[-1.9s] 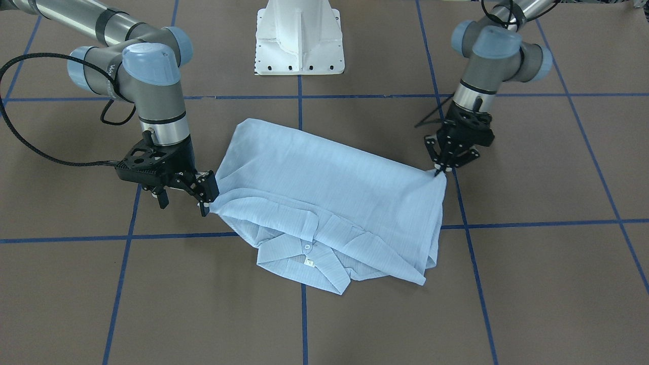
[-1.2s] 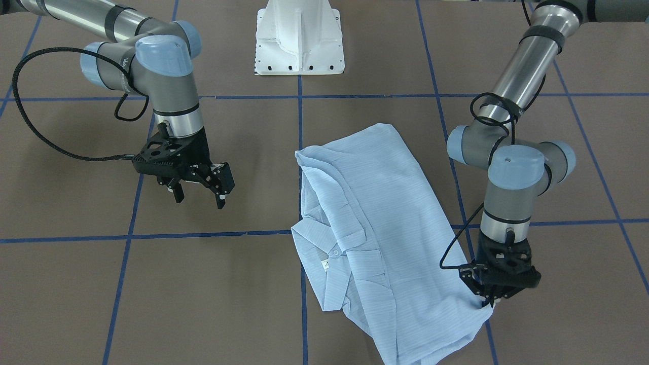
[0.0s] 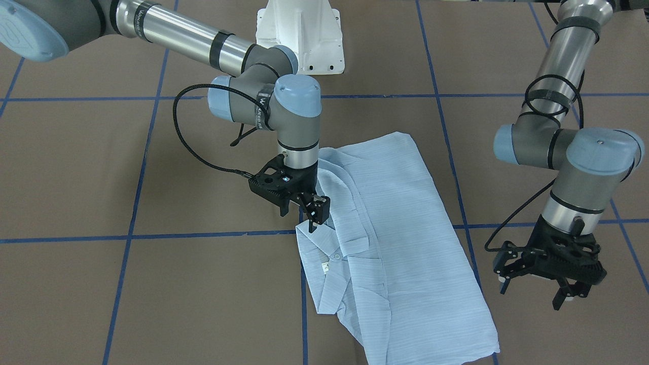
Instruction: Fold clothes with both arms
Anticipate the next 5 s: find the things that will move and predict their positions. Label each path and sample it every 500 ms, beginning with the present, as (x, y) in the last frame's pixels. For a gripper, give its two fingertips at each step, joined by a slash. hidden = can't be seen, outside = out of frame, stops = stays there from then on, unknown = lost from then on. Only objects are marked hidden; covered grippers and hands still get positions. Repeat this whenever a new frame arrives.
light blue shirt: (396, 253) (396, 253) (396, 253) (388, 250) (376, 246) (365, 242) (350, 236) (334, 230) (317, 223) stops
robot's left gripper: (553, 306)/(503, 291) (552, 302)/(503, 287) (551, 301)/(502, 285) (551, 300)/(503, 285) (552, 299)/(504, 284) (551, 298)/(503, 283) (549, 297)/(500, 281) (549, 291)/(501, 275) (545, 287)/(498, 271) stops
robot's right gripper: (312, 231)/(285, 215) (311, 232)/(290, 218) (310, 234)/(291, 222) (315, 233)/(297, 222) (313, 231)/(305, 226) (293, 212)/(292, 211) (247, 173)/(246, 173) (234, 178)/(233, 178) (241, 181)/(221, 176) (279, 150)/(243, 150) (293, 127)/(264, 133)

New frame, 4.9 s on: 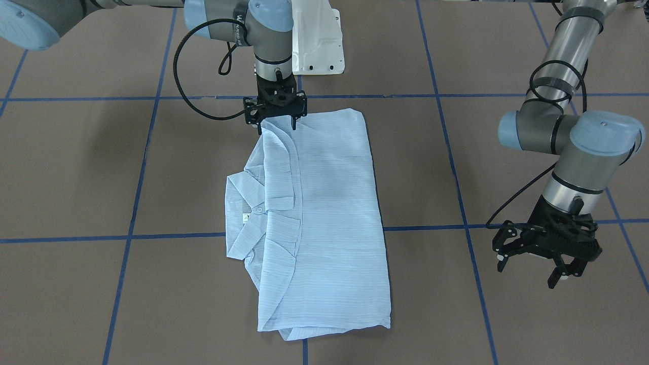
light blue shirt: (316, 223) (316, 223) (316, 223) (315, 223) (313, 222) (313, 221) (312, 221) (312, 221) (312, 221) (307, 223) (299, 225)
robot's left gripper: (547, 285)/(501, 269) (547, 285)/(501, 269) (547, 285)/(501, 269) (547, 284)/(500, 269) (547, 282)/(500, 268) (547, 282)/(500, 267) (546, 282)/(500, 267) (545, 282)/(499, 267) (543, 281)/(497, 266) (540, 280)/(495, 265) (535, 278)/(490, 263)
robot's right gripper: (293, 128)/(260, 133) (290, 132)/(274, 136) (287, 135)/(280, 136) (276, 137)/(276, 137) (235, 135)/(235, 135) (232, 137)/(227, 136) (252, 154)/(218, 151) (265, 187)/(229, 186) (259, 194)/(223, 193) (215, 212)/(176, 212) (181, 219)/(138, 219)

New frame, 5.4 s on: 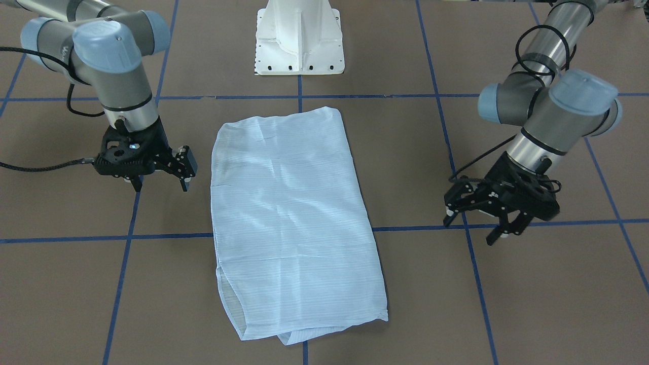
robot's left gripper: (488, 244)/(448, 227) (401, 172)/(368, 157) (370, 135)/(338, 128) (360, 124)/(331, 119) (348, 123)/(329, 120) (341, 125)/(331, 123) (339, 124)/(339, 124) stops
robot's right gripper: (185, 191)/(142, 191) (179, 166)/(142, 168) (176, 164)/(141, 166) (177, 164)/(142, 166) (180, 163)/(145, 166) (180, 164)/(145, 166) (192, 161)/(161, 160) (239, 142)/(222, 133) (264, 123)/(250, 113) (266, 125)/(252, 115) (270, 128)/(256, 118)

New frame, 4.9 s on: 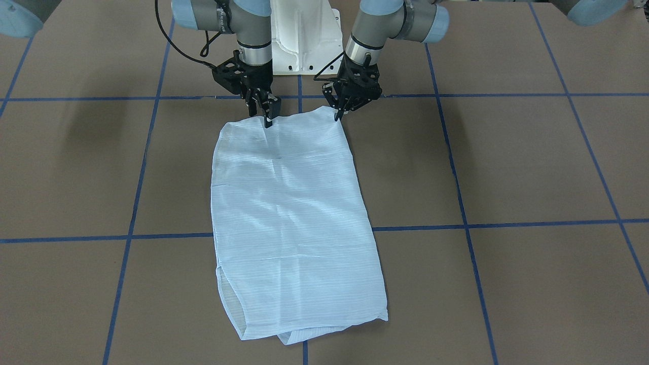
light blue shirt: (293, 227) (293, 227) (293, 227) (293, 226) (295, 207) (297, 179) (299, 160) (301, 180) (303, 192) stops
robot's left gripper: (337, 120)/(337, 120) (337, 120)/(337, 120) (337, 120)/(337, 120) (337, 119)/(337, 119) (335, 101)/(334, 101) (341, 50)/(341, 50) (343, 76)/(343, 76) (363, 141)/(363, 141) (366, 199)/(366, 199) (373, 217)/(366, 216) (395, 202)/(358, 195)
robot's right gripper: (268, 127)/(254, 116) (269, 129)/(258, 121) (263, 129)/(262, 128) (263, 130)/(263, 130) (268, 106)/(268, 106) (263, 58)/(262, 57) (278, 83)/(278, 83) (285, 128)/(284, 128) (290, 177)/(289, 177) (296, 208)/(287, 204) (301, 206)/(270, 195)

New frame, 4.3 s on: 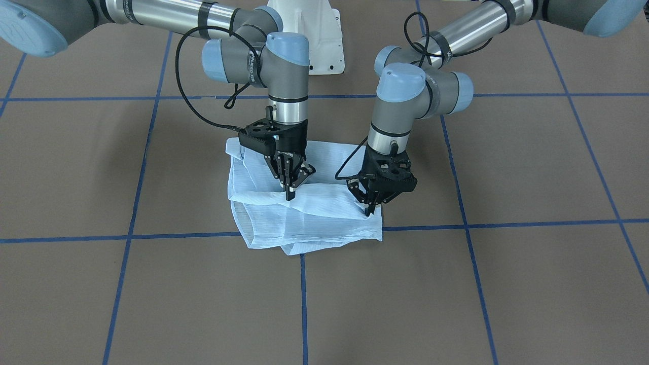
robot's left gripper: (369, 214)/(368, 214) (384, 209)/(358, 205) (389, 198)/(353, 191) (384, 206)/(349, 197) (406, 211)/(369, 197) (419, 209)/(382, 194) stops
robot's right gripper: (290, 199)/(289, 199) (305, 210)/(281, 200) (286, 199)/(253, 189) (284, 201)/(249, 192) (298, 226)/(265, 223) (295, 235)/(264, 234) (292, 232)/(265, 231) (292, 228)/(265, 227) (289, 225)/(272, 224) (285, 224)/(277, 223) (276, 229)/(276, 229)

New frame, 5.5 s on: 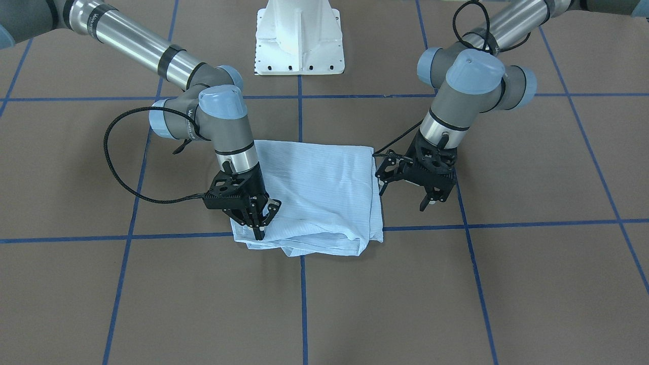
robot's left gripper: (419, 208)/(382, 194) (419, 208)/(382, 194) (425, 206)/(388, 191) (493, 195)/(453, 178) (647, 187)/(593, 169) outside outside outside outside outside outside
robot's right gripper: (261, 239)/(261, 239) (263, 241)/(251, 241) (251, 254)/(214, 251) (145, 252)/(96, 249) outside outside outside outside stops

